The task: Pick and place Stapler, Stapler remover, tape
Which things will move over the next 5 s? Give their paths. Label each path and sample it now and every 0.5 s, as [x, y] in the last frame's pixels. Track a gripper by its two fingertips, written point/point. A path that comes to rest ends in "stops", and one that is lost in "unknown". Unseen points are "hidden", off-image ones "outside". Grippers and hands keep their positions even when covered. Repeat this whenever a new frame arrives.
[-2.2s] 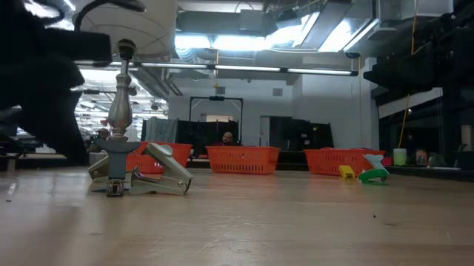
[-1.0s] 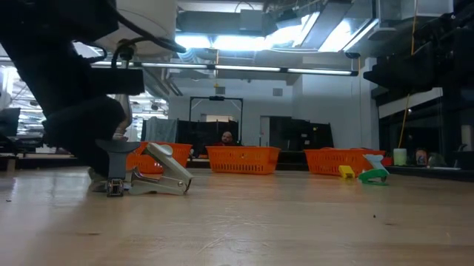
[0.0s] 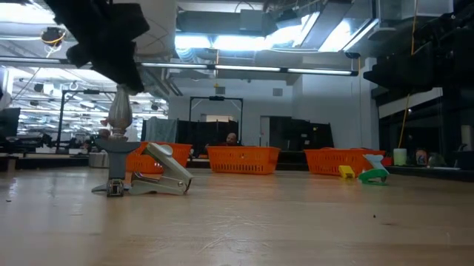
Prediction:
beige staple remover: [128, 88] [133, 106] [139, 133] hidden hidden hidden hidden hidden hidden hidden hidden
robot's left gripper: [139, 91]/[141, 91] [142, 109]/[144, 109] [141, 144]/[144, 146] [143, 142]/[150, 146] [153, 116]/[165, 117] [157, 111]/[160, 100] [100, 169]/[90, 163] [102, 168]/[98, 164] [110, 154]/[107, 149] [115, 150]/[115, 147] [122, 148]/[123, 147]

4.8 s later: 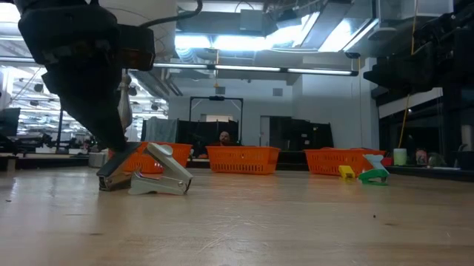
dark gray staple remover: [119, 168] [124, 166] [147, 137] [150, 139] [153, 141] [156, 143] [156, 151] hidden hidden hidden hidden
robot's left gripper: [120, 150]/[120, 147] [124, 145]/[124, 145] [146, 116]/[146, 116] [167, 74]/[167, 74] [168, 88]/[168, 88] [161, 135]/[161, 135] [163, 142]/[164, 143] [169, 129]/[174, 130] [195, 82]/[198, 77] [179, 44]/[178, 32] [171, 36]/[165, 15]

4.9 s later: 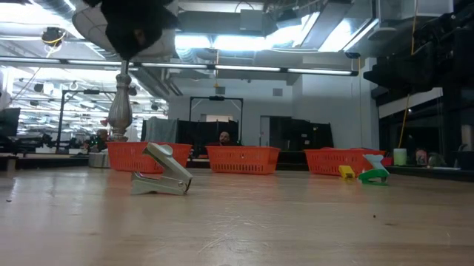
cream staple remover: [162, 171] [162, 171] [162, 171] [162, 171] [162, 171] [164, 171] [164, 168] [177, 133] [168, 110] [152, 111] [135, 125]
robot's left gripper: [176, 22]/[171, 2] [176, 104]/[169, 92] [202, 104]/[199, 97] [182, 130]/[193, 115] [179, 148]/[190, 134] [165, 165]/[174, 154] [172, 156]/[172, 155] [194, 123]/[194, 123] [175, 96]/[175, 95] [161, 105]/[161, 105] [140, 123]/[140, 123]

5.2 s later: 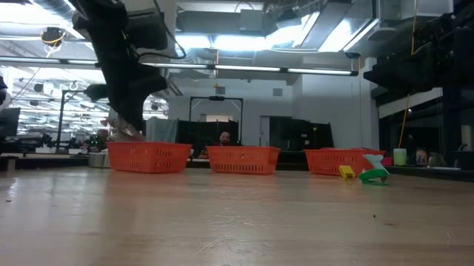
robot's left gripper: [138, 130]/[139, 130] [149, 127]/[153, 127] [158, 126]/[163, 124] [182, 91]/[182, 89] [187, 54]/[185, 48] [156, 44]/[151, 36] [129, 32]/[123, 24] [119, 41]/[113, 35] [122, 60]/[115, 56] stops

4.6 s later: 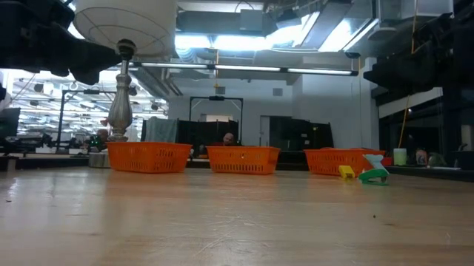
light blue staple remover: [376, 167] [376, 167] [376, 167] [376, 167] [376, 167] [376, 167] [375, 167] [374, 167] [364, 160] [349, 148] [334, 136]
robot's right gripper: [373, 69]/[364, 77] [372, 65]/[364, 73] [375, 44]/[365, 58] [377, 47]/[366, 61] [361, 81]/[356, 89] [359, 111]/[363, 118] [380, 143]/[386, 149] [377, 153]/[385, 157] [376, 161]/[381, 166] [373, 161]/[373, 161] [348, 140]/[348, 140]

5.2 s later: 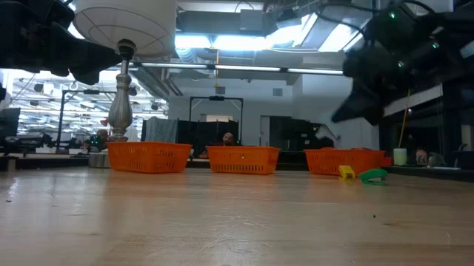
light blue staple remover: [328, 131] [277, 79] [258, 65] [238, 51] [232, 36] [234, 20] [234, 18] [223, 74] [211, 130] [202, 175] [202, 175]
robot's left gripper: [122, 61]/[115, 56] [122, 61]/[115, 56] [122, 51]/[116, 46] [134, 70]/[133, 63] [167, 61]/[169, 50] [226, 48]/[226, 37] [246, 36]/[241, 22] [247, 20]/[241, 6] [247, 20]/[247, 19] [244, 62]/[244, 61] [235, 97]/[229, 90]
robot's right gripper: [335, 123]/[335, 123] [284, 72]/[284, 72] [250, 61]/[250, 61] [236, 47]/[236, 47] [237, 28]/[237, 28] [248, 4]/[247, 4] [250, 1]/[250, 1] [249, 8]/[248, 8] [244, 13]/[244, 13] [245, 22]/[244, 23] [248, 9]/[241, 20]

